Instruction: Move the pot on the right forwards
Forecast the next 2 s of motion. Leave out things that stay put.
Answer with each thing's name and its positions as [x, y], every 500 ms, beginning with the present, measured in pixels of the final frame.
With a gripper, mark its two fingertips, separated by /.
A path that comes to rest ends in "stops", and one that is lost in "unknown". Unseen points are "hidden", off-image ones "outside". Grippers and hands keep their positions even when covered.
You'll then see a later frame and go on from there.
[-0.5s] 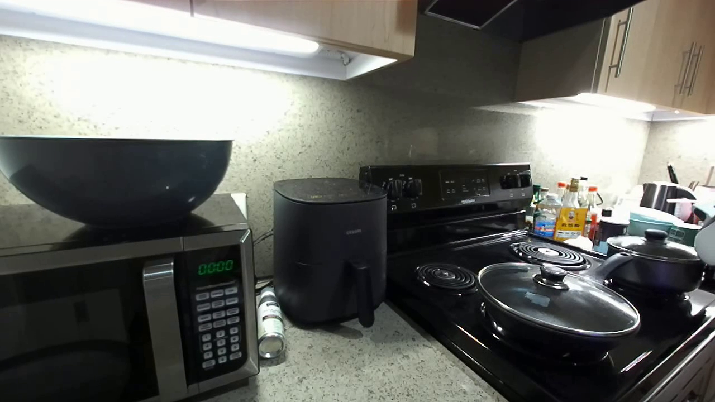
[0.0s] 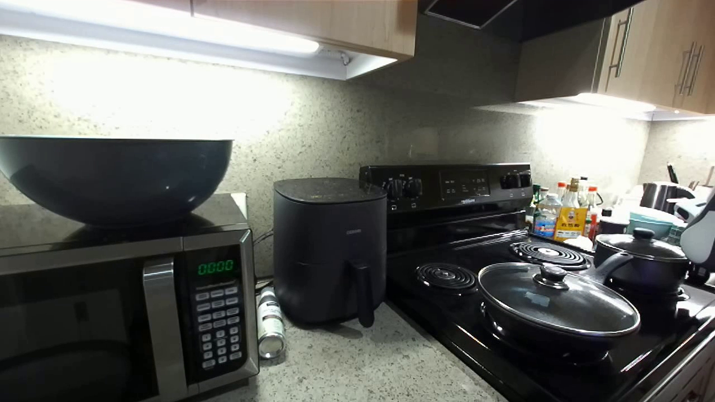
gripper: [691, 273]/[690, 278] [699, 260]/[694, 278] [711, 247]/[702, 274] [707, 236]/[696, 264] [708, 216]/[694, 244]

